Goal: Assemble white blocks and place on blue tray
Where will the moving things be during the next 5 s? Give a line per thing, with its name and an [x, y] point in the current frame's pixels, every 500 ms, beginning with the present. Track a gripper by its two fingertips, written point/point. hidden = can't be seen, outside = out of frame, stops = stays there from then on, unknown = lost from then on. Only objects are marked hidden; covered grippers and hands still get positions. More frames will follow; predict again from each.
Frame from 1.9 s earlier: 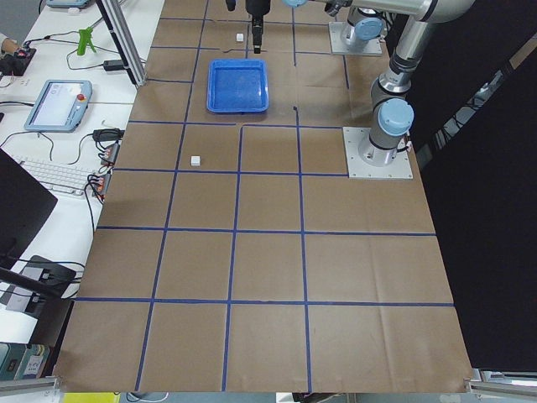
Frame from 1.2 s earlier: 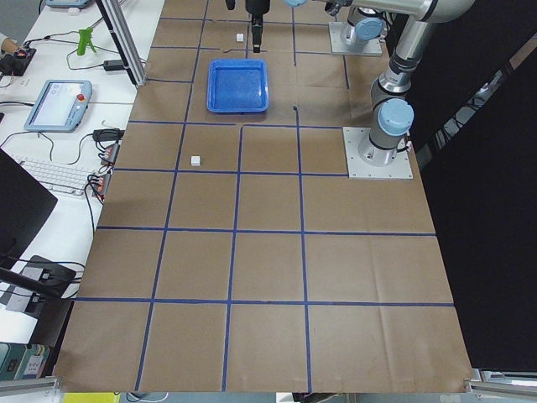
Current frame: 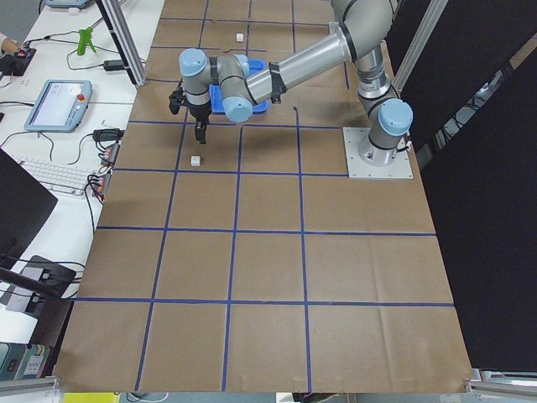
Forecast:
small white block: [196, 160] [196, 160] [195, 160] [194, 160] [198, 143] [210, 110] [238, 82] [240, 82] [241, 84] [239, 87] [238, 89]
robot's left gripper: [204, 141]/[207, 124] [197, 161]/[200, 144] [196, 166]/[200, 150] [197, 164]/[199, 157] [195, 157]/[197, 151] [215, 111]/[218, 105] [236, 86]/[242, 82] [240, 83]/[247, 82] [238, 86]/[245, 87] [236, 90]/[243, 90] [231, 84]/[248, 85]
robot's right gripper: outside outside outside [242, 12]/[224, 12] [246, 30]/[230, 31] [248, 37]/[232, 37] [246, 38]/[233, 39] [242, 38]/[236, 39] [241, 29]/[235, 29] [248, 22]/[241, 22] [250, 25]/[243, 25]

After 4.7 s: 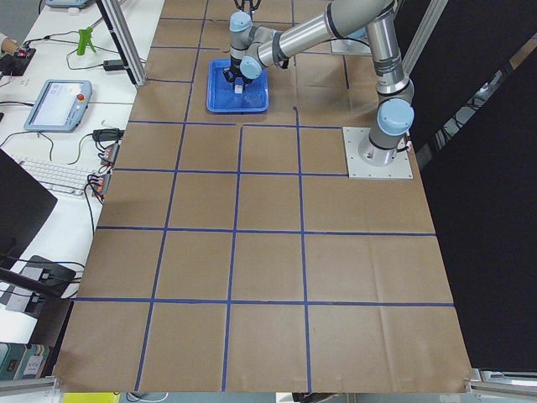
small white block: hidden hidden [244, 32] [242, 49] [240, 69] [239, 80] [239, 82] stops
robot's left gripper: [235, 89]/[244, 90] [232, 78]/[251, 78] [257, 62]/[277, 55] [271, 59]/[281, 45] [267, 63]/[268, 47] [253, 60]/[254, 43] stops
robot's right gripper: [250, 23]/[243, 22] [250, 26]/[243, 25] [248, 34]/[241, 33] [243, 55]/[235, 54] [241, 77]/[234, 76] [242, 84]/[235, 83] stops

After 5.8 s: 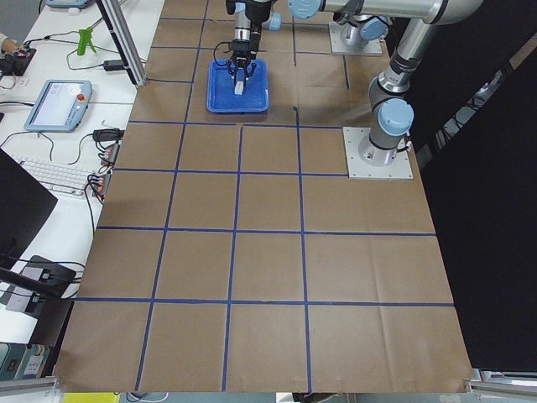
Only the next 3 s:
robot's right gripper: [244, 87]/[234, 86] [236, 73]/[218, 69] [236, 45]/[220, 42] [247, 17]/[234, 12] outside outside outside

